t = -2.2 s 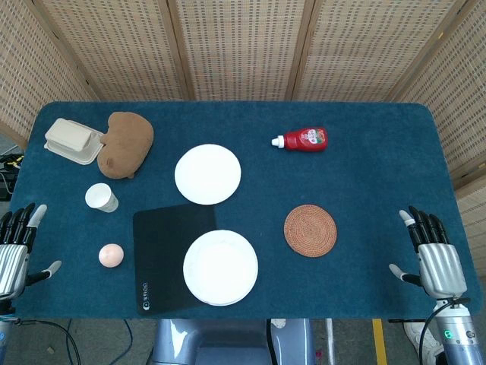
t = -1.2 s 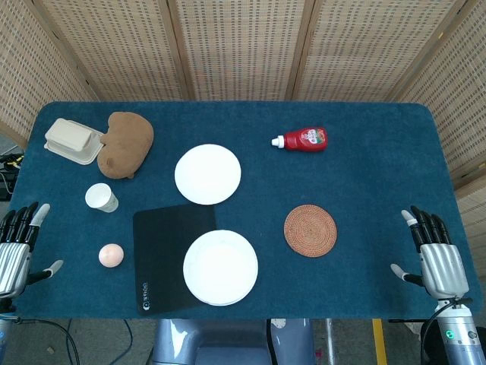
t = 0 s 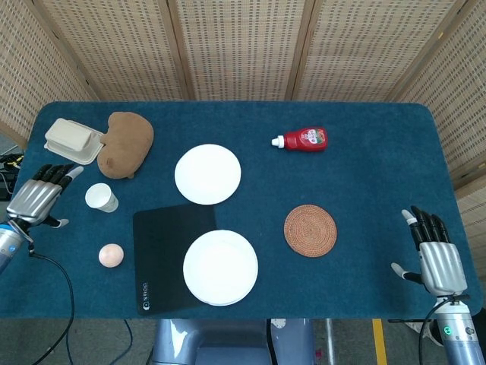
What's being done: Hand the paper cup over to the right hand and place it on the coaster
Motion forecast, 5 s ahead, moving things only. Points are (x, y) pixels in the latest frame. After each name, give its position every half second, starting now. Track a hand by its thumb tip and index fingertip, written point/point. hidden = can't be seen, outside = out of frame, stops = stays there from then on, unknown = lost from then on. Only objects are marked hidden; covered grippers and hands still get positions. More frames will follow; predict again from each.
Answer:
white paper cup: (102, 198) (102, 198) (102, 198) (101, 199) (99, 202) (108, 197) (145, 194) (181, 202) (202, 215) stops
left robot hand: (67, 221)/(81, 169) (83, 220)/(104, 172) (89, 222)/(111, 178) (90, 220)/(107, 185) (93, 216)/(106, 187) (101, 211)/(115, 182) (136, 207)/(152, 180) (174, 215)/(191, 189) (197, 225)/(215, 202) (197, 226)/(215, 201) (198, 231)/(214, 198)
right robot hand: (393, 265)/(404, 212) (395, 264)/(407, 211) (397, 264)/(409, 210) (397, 264)/(411, 210) (398, 263)/(412, 210) (399, 263)/(414, 209) (403, 262)/(421, 208) (407, 260)/(428, 207) (410, 259)/(433, 206) (412, 259)/(436, 205) (413, 259)/(437, 205)

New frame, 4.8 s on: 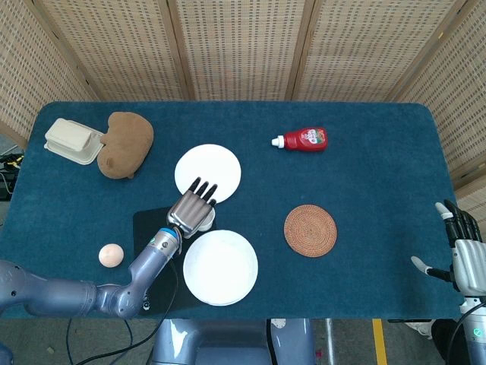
left robot hand: (197, 229)/(214, 202) (199, 236)/(213, 191) (166, 222)/(179, 172) (105, 231)/(110, 180) (54, 255)/(44, 205) (43, 264)/(28, 213) (41, 263)/(23, 212) (39, 261)/(20, 210) (39, 261)/(21, 209) (42, 261)/(25, 209) (46, 261)/(33, 209)
right robot hand: (413, 259)/(437, 205) (412, 259)/(436, 205) (412, 259)/(434, 205) (405, 261)/(424, 207) (392, 263)/(406, 208) (355, 260)/(358, 205) (282, 252)/(269, 198) (236, 249)/(214, 199) (215, 250)/(191, 203) (208, 246)/(186, 202) (207, 240)/(187, 202)

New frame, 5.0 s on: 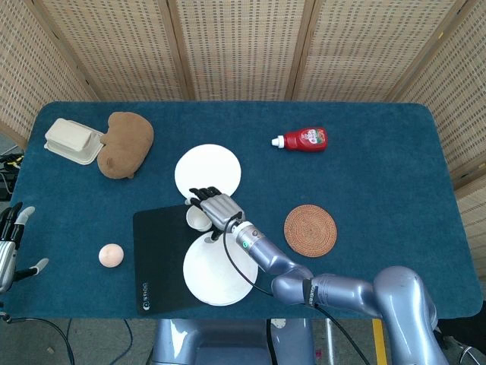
white paper cup: (200, 217) (200, 217) (206, 224) (208, 222) (216, 216) (246, 208) (298, 212) (314, 224) (318, 227) (320, 223) (321, 223)
right robot hand: (207, 240)/(187, 202) (207, 240)/(189, 205) (208, 240)/(194, 209) (212, 235)/(199, 205) (219, 230)/(208, 200) (248, 222)/(239, 192) (300, 227)/(292, 197) (316, 240)/(308, 209) (318, 242)/(311, 211) (322, 242)/(311, 200) (346, 239)/(341, 189)

